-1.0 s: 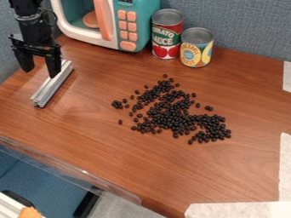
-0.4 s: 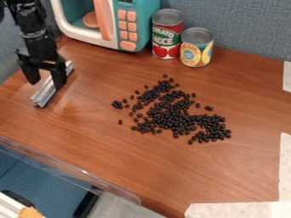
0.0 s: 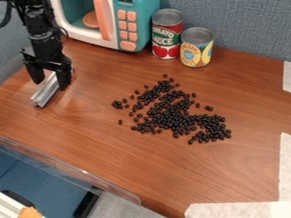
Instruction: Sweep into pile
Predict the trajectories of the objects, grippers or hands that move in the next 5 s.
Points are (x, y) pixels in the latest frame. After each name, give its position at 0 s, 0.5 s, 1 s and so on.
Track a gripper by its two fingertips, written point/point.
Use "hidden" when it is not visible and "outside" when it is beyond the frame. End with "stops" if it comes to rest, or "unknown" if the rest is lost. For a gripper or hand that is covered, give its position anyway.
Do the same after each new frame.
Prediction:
silver aluminum bar: (52, 84) (52, 84) (52, 84) (55, 81) (57, 79) (59, 76) (84, 86) (110, 95) (142, 107) (159, 116) (156, 105)
black beans: (172, 113) (172, 113) (172, 113) (172, 113) (172, 113) (172, 113) (172, 113) (172, 113) (178, 116) (186, 120) (191, 122)
black robot gripper: (39, 83)/(64, 89) (37, 77)/(62, 84) (38, 81)/(63, 87) (42, 79)/(63, 85) (46, 77)/(63, 82) (49, 75)/(63, 80) (75, 84)/(88, 90) (102, 94)/(115, 100) (133, 107)/(147, 114) (149, 116)/(163, 123) (147, 106)/(161, 112)

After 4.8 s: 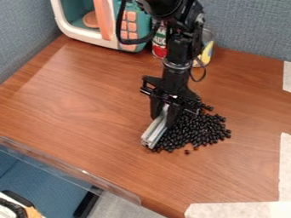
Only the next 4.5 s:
silver aluminum bar: (165, 119) (146, 88) (134, 73) (141, 73) (158, 86) (177, 101) (170, 105) (143, 100) (116, 95) (111, 96)
black beans: (191, 122) (191, 122) (191, 122) (191, 122) (192, 124) (194, 125) stops
black robot gripper: (155, 120)/(169, 127) (136, 88)/(151, 94) (125, 72)/(137, 78) (131, 73)/(143, 79) (149, 85)/(161, 94) (167, 99)/(178, 109) (161, 103)/(172, 112) (134, 98)/(145, 106) (106, 94)/(119, 101) (100, 97)/(113, 103)

